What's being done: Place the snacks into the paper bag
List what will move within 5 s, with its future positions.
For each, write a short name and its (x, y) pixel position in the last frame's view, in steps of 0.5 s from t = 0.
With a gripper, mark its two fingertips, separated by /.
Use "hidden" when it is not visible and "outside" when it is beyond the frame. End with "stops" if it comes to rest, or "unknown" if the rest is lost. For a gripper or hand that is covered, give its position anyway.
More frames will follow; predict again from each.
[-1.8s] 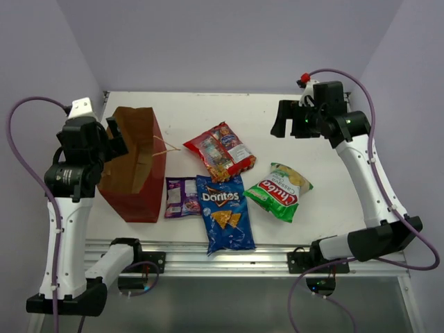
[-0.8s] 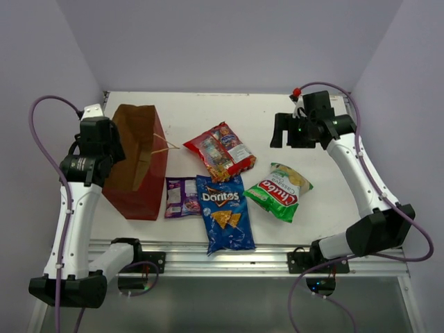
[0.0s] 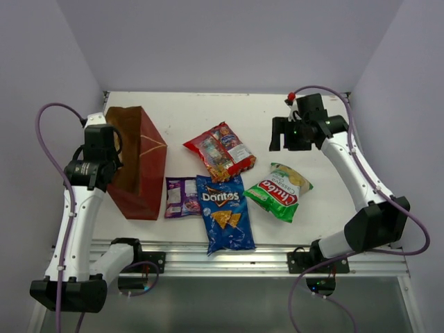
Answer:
green Chuba chips bag: (280, 191) (278, 196) (277, 199) (270, 185) (195, 134) (139, 131) (132, 151) (138, 164) (151, 163) (146, 161) (139, 160)
robot's left gripper: (106, 162)/(106, 162) (113, 160)/(113, 160) (115, 160)/(115, 160) (116, 160)/(116, 160) (115, 160)/(115, 160) (112, 163)/(112, 163) (114, 172)/(114, 172) (115, 172)/(115, 172) (114, 171)/(114, 171) (112, 173)/(112, 173) (110, 175)/(110, 175)
robot's right gripper: (270, 150)/(290, 149) (271, 173)/(293, 170) (277, 190)/(291, 188) (281, 180)/(282, 180) (212, 101)/(212, 101) (132, 114)/(133, 114) (137, 143)/(138, 142) (133, 145)/(142, 141) (128, 142)/(152, 126) (178, 117)/(207, 104) (210, 162)/(232, 150)

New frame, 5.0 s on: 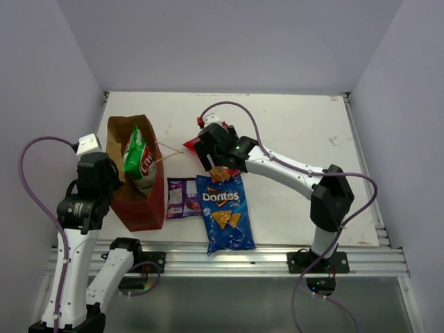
green Chuba chips bag: (139, 160) (139, 160) (139, 160) (137, 161) (136, 164) (135, 165) hidden hidden (125, 162) (130, 158) (135, 157)
red snack bag: (221, 151) (221, 152) (219, 151) (157, 110) (138, 131) (125, 139) (127, 163) (124, 160) (131, 165) (148, 173) (159, 169)
robot's right gripper: (209, 161)/(231, 150) (204, 173)/(223, 161) (216, 161)/(216, 161) (170, 99)/(170, 99) (133, 112)/(133, 112) (116, 122)/(116, 122) (112, 152)/(112, 152) (104, 146)/(104, 146) (117, 157)/(117, 157) (131, 177)/(147, 163) (182, 155)/(208, 133)

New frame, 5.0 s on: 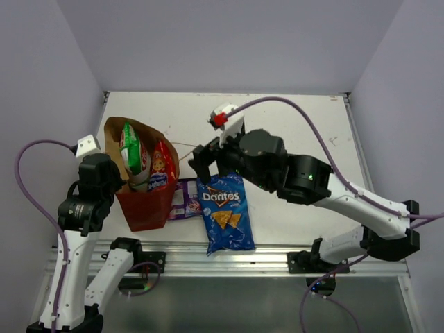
green Chuba chips bag: (135, 157) (136, 157) (136, 157) (136, 157) (137, 157) (132, 158) (126, 159) (119, 161) (115, 162) stops
red snack bag: (160, 169) (161, 168) (161, 167) (161, 167) (161, 167) (160, 171) (160, 176) (160, 178) (167, 174) (168, 172) (167, 170)
blue Doritos bag: (225, 213) (226, 213) (222, 197) (211, 156) (199, 115) (169, 132) (139, 164) (134, 167) (137, 163) stops
robot's left gripper: (113, 174)/(113, 174) (113, 174)/(113, 174) (111, 174)/(111, 174) (111, 174)/(111, 174) (112, 174)/(112, 174) (111, 176)/(111, 176) (110, 178)/(110, 178) (107, 180)/(107, 180) (105, 182)/(105, 182) (106, 181)/(106, 181) (108, 179)/(108, 179)
robot's right gripper: (187, 162)/(212, 141) (210, 212)/(229, 194) (208, 229)/(223, 211) (226, 218)/(226, 218) (195, 116)/(195, 116) (129, 129)/(129, 129) (130, 167)/(130, 167) (126, 175)/(126, 175) (134, 183)/(134, 183) (137, 155)/(156, 135) (203, 211)/(219, 196)

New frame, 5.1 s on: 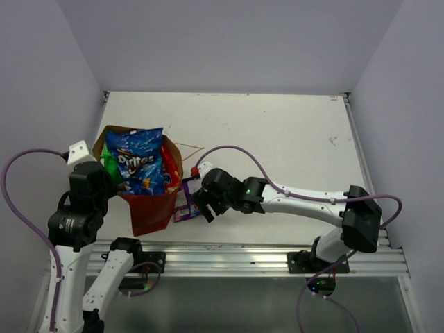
green Chuba chips bag: (115, 162) (119, 158) (119, 155) (119, 155) (118, 155) (116, 154) (115, 154) (115, 154) (116, 154) (117, 154) (119, 153)
red snack bag: (167, 170) (171, 170) (170, 174) (169, 175) (169, 177) stops
blue Doritos bag: (137, 161) (146, 159) (146, 159) (147, 159) (147, 160) (144, 160) (142, 160) (143, 160) (145, 159) stops
small purple snack packet: (189, 198) (189, 199) (189, 202) (191, 202) (191, 193) (163, 152) (142, 182) (143, 182) (147, 185) (148, 185) (152, 182)
robot's right gripper: (203, 213)/(218, 198) (186, 212)/(201, 199) (190, 213)/(201, 203) (197, 208)/(198, 207) (197, 193)/(197, 192) (176, 161)/(177, 160) (145, 185)/(145, 184) (141, 183)/(153, 170) (178, 172)/(196, 159) (180, 186)/(192, 177) (184, 185)/(185, 185)

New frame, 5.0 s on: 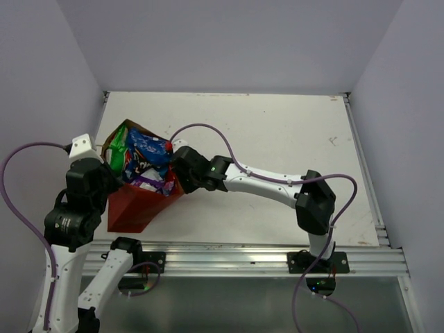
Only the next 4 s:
red paper bag: (140, 178) (154, 173) (189, 169) (201, 168) (212, 165) (218, 167) (220, 169) stops
green Chuba chips bag: (119, 153) (130, 151) (164, 150) (177, 148) (192, 143) (200, 144) stops
red snack bag: (166, 178) (178, 173) hidden (225, 170) (235, 167) (241, 169) (245, 171) (249, 169) (250, 167)
blue Doritos bag: (147, 157) (156, 154) (186, 152) (200, 151) (214, 149) (221, 152) (224, 155) (226, 155) (228, 155)
small purple snack packet: (152, 182) (165, 180) (194, 176) (206, 176) (215, 173) (218, 177) (218, 181) stops
robot's left gripper: (111, 171)/(111, 171) (131, 168)/(131, 168) (153, 170)/(153, 170) (169, 165)/(169, 165) (185, 138)/(185, 138) (190, 166)/(190, 166) (192, 157)/(192, 157) (180, 151)/(201, 153) (124, 144)/(153, 137)
robot's right gripper: (184, 185)/(185, 185) (198, 175)/(198, 175) (226, 165)/(227, 165) (240, 167)/(240, 167) (247, 142)/(247, 142) (258, 175)/(258, 175) (253, 165)/(253, 165) (242, 160)/(266, 152) (287, 129)/(321, 128)

